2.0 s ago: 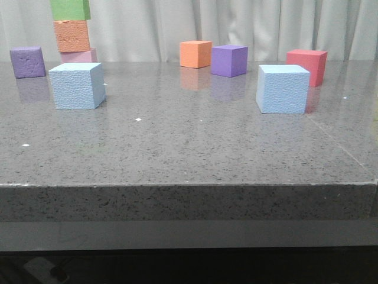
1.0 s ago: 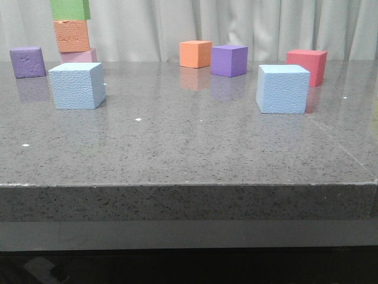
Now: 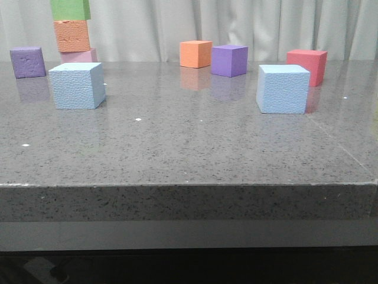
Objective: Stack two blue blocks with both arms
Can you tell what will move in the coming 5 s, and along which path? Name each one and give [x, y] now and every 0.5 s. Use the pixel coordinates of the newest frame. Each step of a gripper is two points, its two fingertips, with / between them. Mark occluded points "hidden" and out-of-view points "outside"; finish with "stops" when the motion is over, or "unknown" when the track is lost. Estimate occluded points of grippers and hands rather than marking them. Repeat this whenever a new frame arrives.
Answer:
light blue foam block: [283, 89] [283, 89] [283, 89] [283, 89] [283, 89] [283, 89] [283, 89] [283, 89] [266, 83] [239, 72] [211, 62]
robot's right gripper: outside outside outside outside outside outside [269, 19]/[317, 15] [259, 49]/[301, 53] [253, 79]/[293, 82] [248, 69]/[282, 72] [186, 55]/[222, 56]

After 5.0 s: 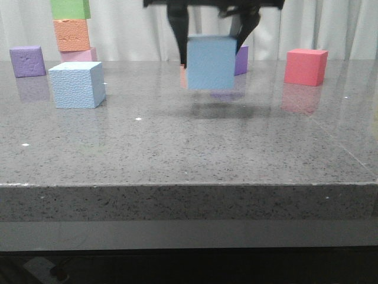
light blue foam block: [211, 62] [206, 73] [200, 83] [196, 92] stops
robot's left gripper: outside outside outside outside outside outside outside outside outside outside [41, 20]/[81, 21]
robot's right gripper: [187, 54]/[223, 56] [173, 75]/[207, 77] [173, 76]/[211, 77] outside outside outside outside stops

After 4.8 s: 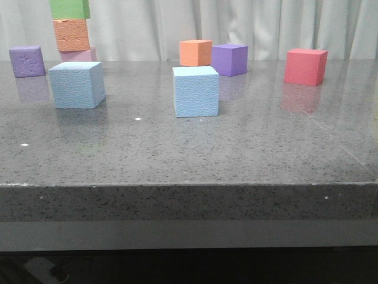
light blue foam block: [77, 85] [77, 85] [77, 85] [81, 76] [85, 67] [168, 3] [190, 18] [196, 28] [197, 34] [196, 47] [196, 51]
robot's left gripper: outside [50, 47]/[89, 47] [58, 79]/[96, 78] [60, 90]/[97, 90] [72, 75]/[100, 78] outside/[173, 1] [186, 10]/[193, 22] [191, 34]/[196, 47] [191, 35]/[196, 48] [192, 37]/[199, 54] [187, 0]/[196, 16]

